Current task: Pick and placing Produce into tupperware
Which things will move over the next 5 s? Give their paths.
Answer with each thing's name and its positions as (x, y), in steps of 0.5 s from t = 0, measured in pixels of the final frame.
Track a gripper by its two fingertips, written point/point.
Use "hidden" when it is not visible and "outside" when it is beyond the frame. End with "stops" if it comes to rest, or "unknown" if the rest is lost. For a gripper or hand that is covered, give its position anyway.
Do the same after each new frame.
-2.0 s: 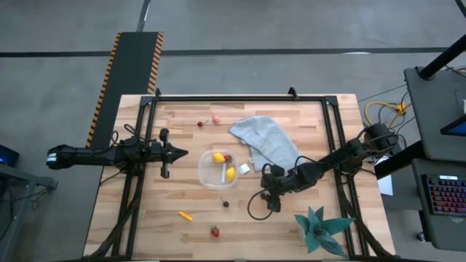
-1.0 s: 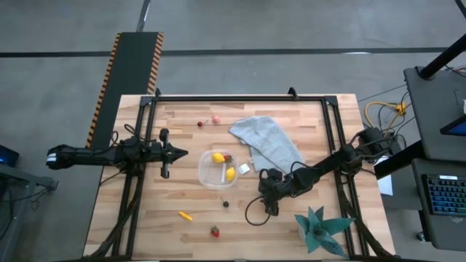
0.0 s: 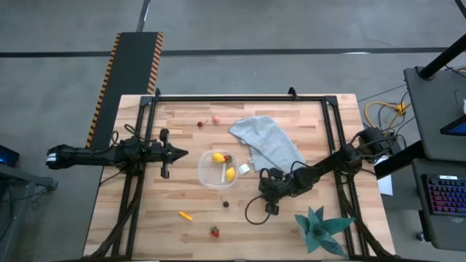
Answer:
robot's right gripper: (262, 199)/(263, 195) (253, 200)/(253, 197) (236, 184)/(236, 181) (225, 171)/(225, 168) (222, 170)/(222, 167) (223, 171)/(223, 166) (223, 172)/(223, 165) (221, 179)/(221, 172) (225, 200)/(224, 193) (226, 206)/(227, 194) (224, 211)/(226, 200)

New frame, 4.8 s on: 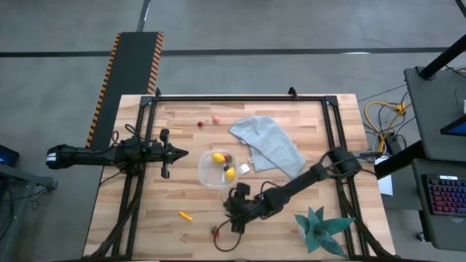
robot's right gripper: (225, 212)/(227, 201) (223, 209)/(226, 198) (214, 211)/(217, 200) (214, 208)/(217, 197) (216, 207)/(220, 196) (216, 206)/(219, 196) (215, 206)/(217, 200) (214, 206)/(216, 201) (211, 192)/(212, 187) (217, 173)/(218, 168) (222, 170)/(223, 166)

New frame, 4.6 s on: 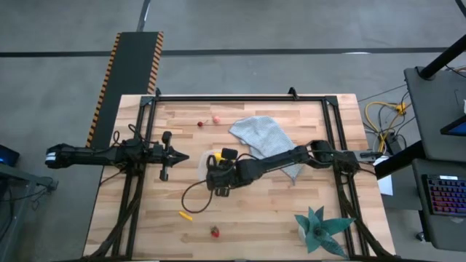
robot's right gripper: (218, 171)/(219, 167) (222, 170)/(223, 166) (220, 168)/(221, 162) (218, 169)/(221, 161) (215, 181)/(217, 173) (220, 222)/(221, 213) (218, 240)/(218, 225) (218, 235)/(219, 220) (214, 240)/(216, 225) (213, 238)/(215, 223) (213, 236)/(214, 224)

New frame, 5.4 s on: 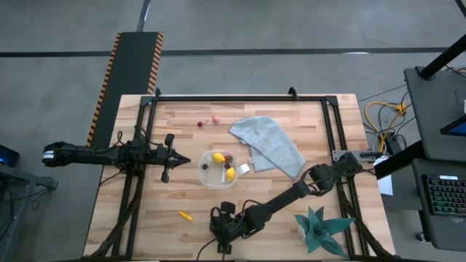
robot's right gripper: (214, 233)/(214, 226) (212, 227)/(213, 221) (216, 193)/(216, 188) (215, 171)/(215, 165) (219, 170)/(219, 165) (223, 169)/(223, 164) (222, 170)/(222, 162) (211, 165)/(210, 157) (233, 161)/(233, 152) (266, 171)/(265, 163) (292, 156)/(292, 150)

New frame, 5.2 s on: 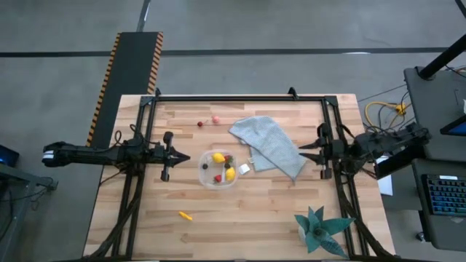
robot's left gripper: (190, 158)/(190, 158) (190, 156)/(190, 156) (190, 156)/(190, 156) (190, 155)/(190, 155) (189, 154)/(189, 155) (190, 154)/(188, 163) (190, 163)/(188, 172) (186, 183)/(184, 192) (190, 205)/(187, 214) (190, 215)/(188, 224) (189, 213)/(186, 222)

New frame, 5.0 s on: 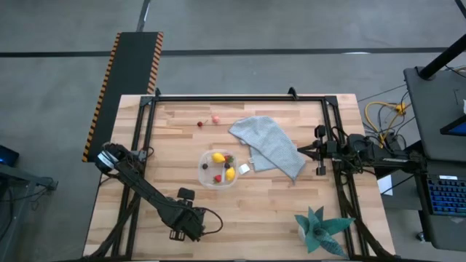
robot's left gripper: (189, 213)/(186, 222) (189, 214)/(187, 223) (189, 217)/(187, 222) (186, 220)/(186, 220) (191, 215)/(191, 215) (203, 193)/(203, 193) (217, 168)/(217, 168) (215, 164)/(215, 164) (216, 161)/(215, 163) (212, 149)/(210, 154) (207, 120)/(208, 126)

